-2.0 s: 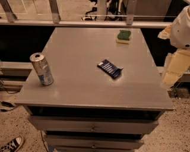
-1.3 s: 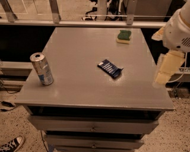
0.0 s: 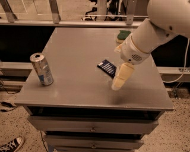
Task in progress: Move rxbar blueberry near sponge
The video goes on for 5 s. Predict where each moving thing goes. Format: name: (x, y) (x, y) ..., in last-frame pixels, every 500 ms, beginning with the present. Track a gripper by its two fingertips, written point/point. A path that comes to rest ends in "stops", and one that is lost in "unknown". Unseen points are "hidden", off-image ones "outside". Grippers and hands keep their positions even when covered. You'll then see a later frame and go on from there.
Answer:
dark blue rxbar wrapper: (110, 69) (110, 69) (110, 69) (111, 69) (112, 71) (113, 69) (115, 65) stops
robot gripper with yellow fingers: (115, 89)/(115, 50) (110, 85)/(112, 54) (106, 82)/(109, 57) (104, 78)/(107, 60) (105, 72)/(106, 64) (107, 68)/(107, 61) (110, 59)/(108, 56) (112, 58)/(110, 55) (112, 59)/(110, 56) (112, 67)/(115, 46) (114, 69)/(119, 44)

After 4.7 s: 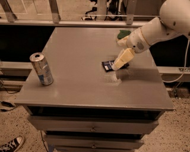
dark blue rxbar wrapper: (115, 65) (115, 65) (115, 65) (116, 65) (116, 64) (117, 64) (120, 58) (124, 50) (123, 50) (124, 46) (126, 45)
robot gripper with yellow fingers: (114, 69)/(118, 43) (115, 70)/(120, 45) (115, 68)/(118, 51) (114, 65)/(117, 56) (116, 63)/(117, 57) (118, 62)/(118, 59) (122, 55)/(121, 52) (126, 46)/(125, 44) (125, 46)/(124, 43) (126, 43)/(125, 40) (128, 42)/(128, 39)

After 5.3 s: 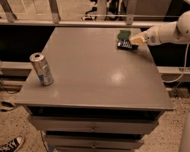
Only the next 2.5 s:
robot gripper with yellow fingers: (130, 42)/(130, 39) (131, 43)/(130, 40) (131, 42)/(131, 40) (129, 44)/(133, 38) (129, 46)/(141, 32) (131, 46)/(148, 28)

